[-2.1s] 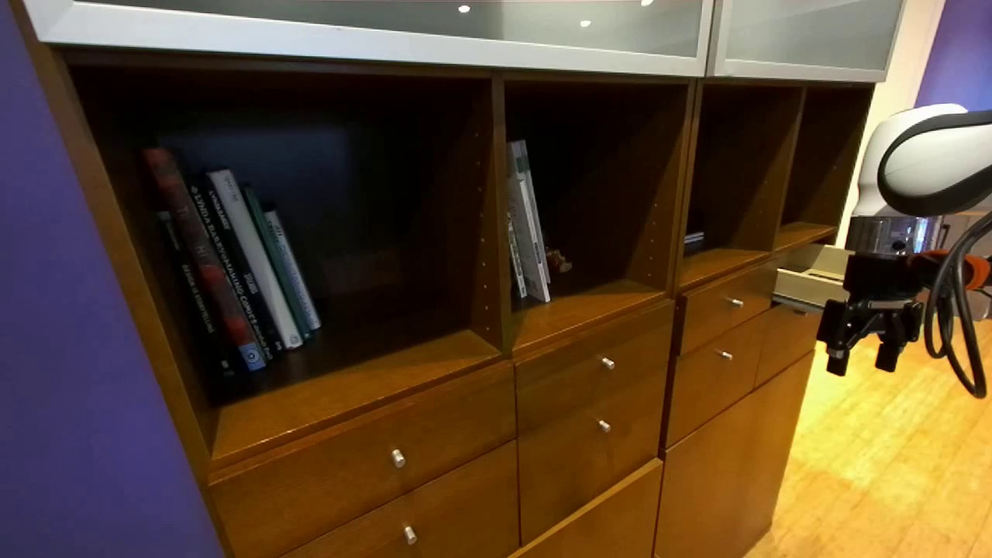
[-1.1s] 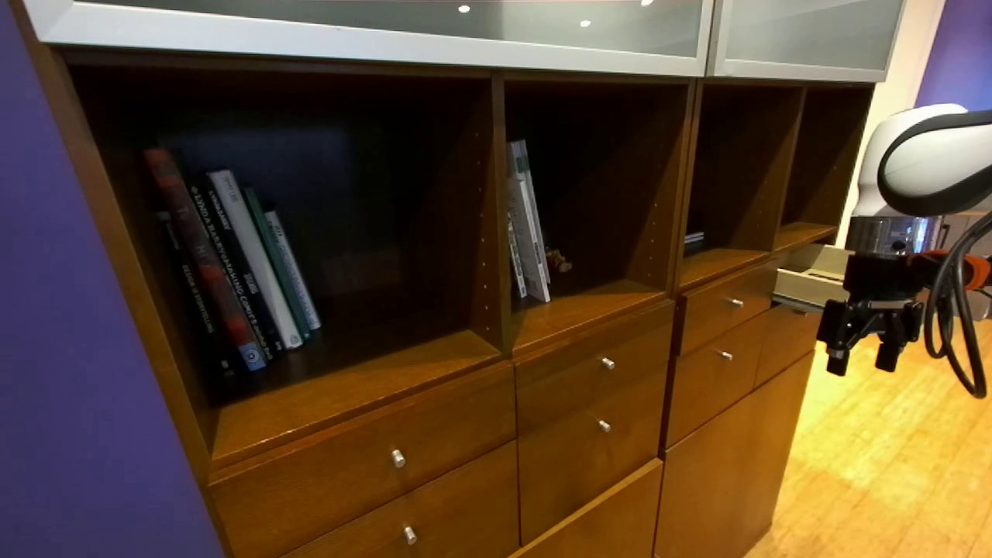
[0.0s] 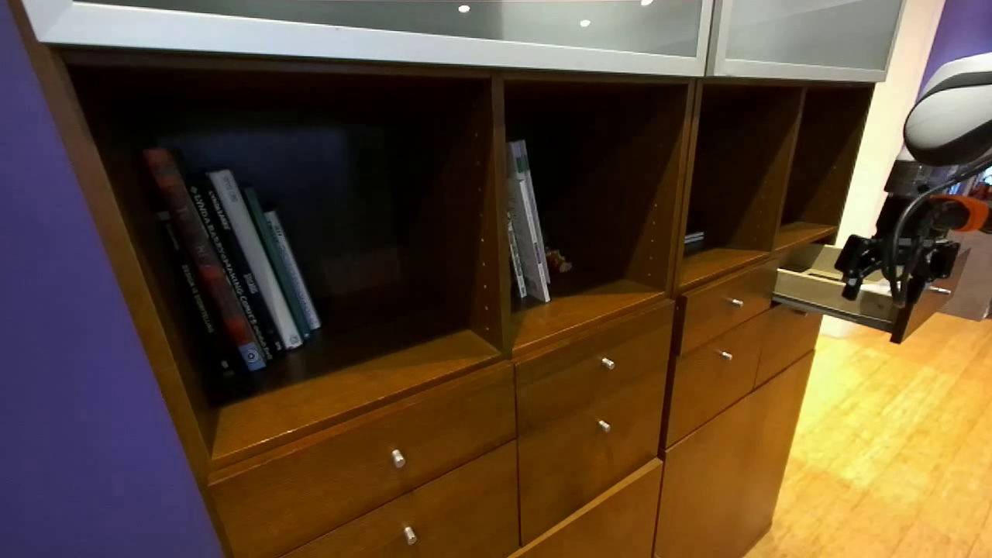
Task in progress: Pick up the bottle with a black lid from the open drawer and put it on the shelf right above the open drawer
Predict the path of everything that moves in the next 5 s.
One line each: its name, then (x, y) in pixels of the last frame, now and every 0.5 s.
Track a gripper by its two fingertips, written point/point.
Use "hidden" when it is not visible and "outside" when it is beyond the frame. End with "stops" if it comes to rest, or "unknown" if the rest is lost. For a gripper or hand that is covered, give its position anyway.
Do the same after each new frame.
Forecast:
gripper: (907, 302)/(851, 300) (868, 257)/(814, 251) (852, 255)/(801, 249) (855, 260)/(804, 253) (859, 282)/(811, 271) (830, 285)/(788, 270) (828, 284)/(786, 269) (827, 286)/(786, 270) (828, 294)/(788, 275) (825, 299)/(787, 278) (837, 300)/(797, 282)

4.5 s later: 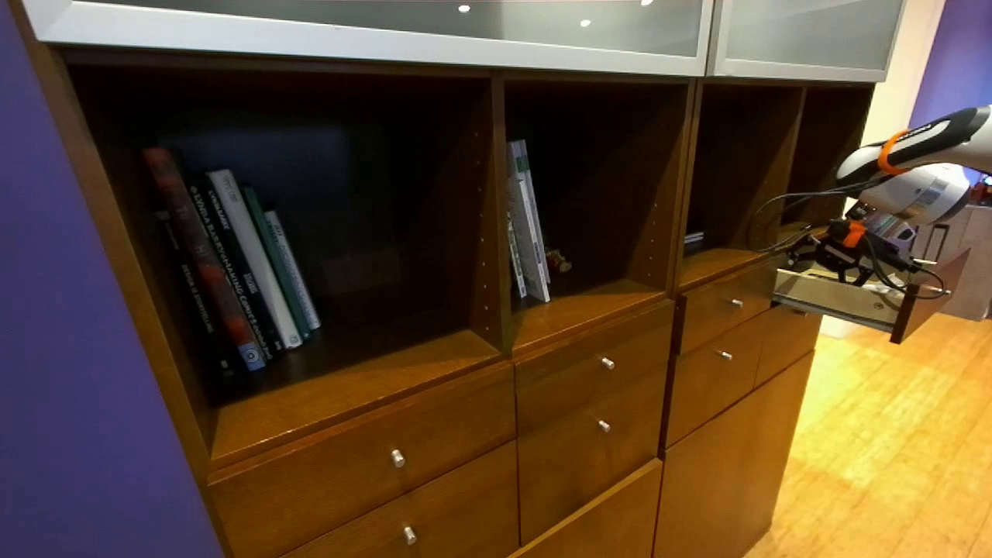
gripper: (825, 299)/(787, 278) (836, 300)/(796, 281) (841, 295)/(799, 279) (847, 279)/(805, 265) (829, 277)/(788, 264) (827, 282)/(786, 271) (836, 289)/(794, 279) (845, 291)/(802, 282) (837, 295)/(801, 287) (823, 294)/(807, 291) (847, 261)/(829, 259)

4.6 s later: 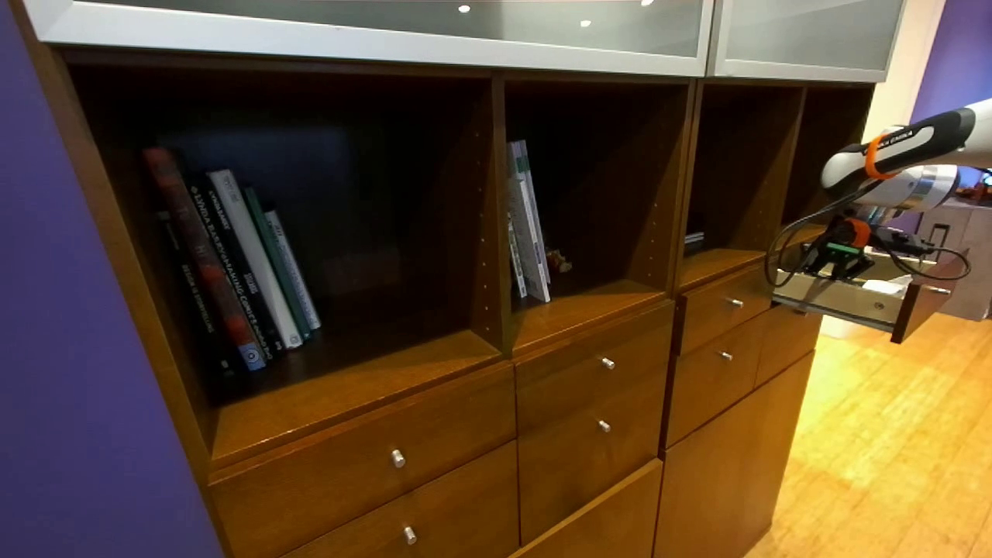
small bottle with black lid: hidden hidden hidden (810, 229) (798, 228) (790, 231) stops
gripper: (824, 291)/(808, 287) (852, 254)/(835, 252) (836, 231)/(819, 230) (818, 232)/(803, 231) (804, 231)/(789, 229) (797, 236)/(782, 232) (796, 236)/(778, 230) (802, 235)/(769, 223) (826, 241)/(785, 230) (895, 233)/(847, 229) (936, 232)/(888, 230)

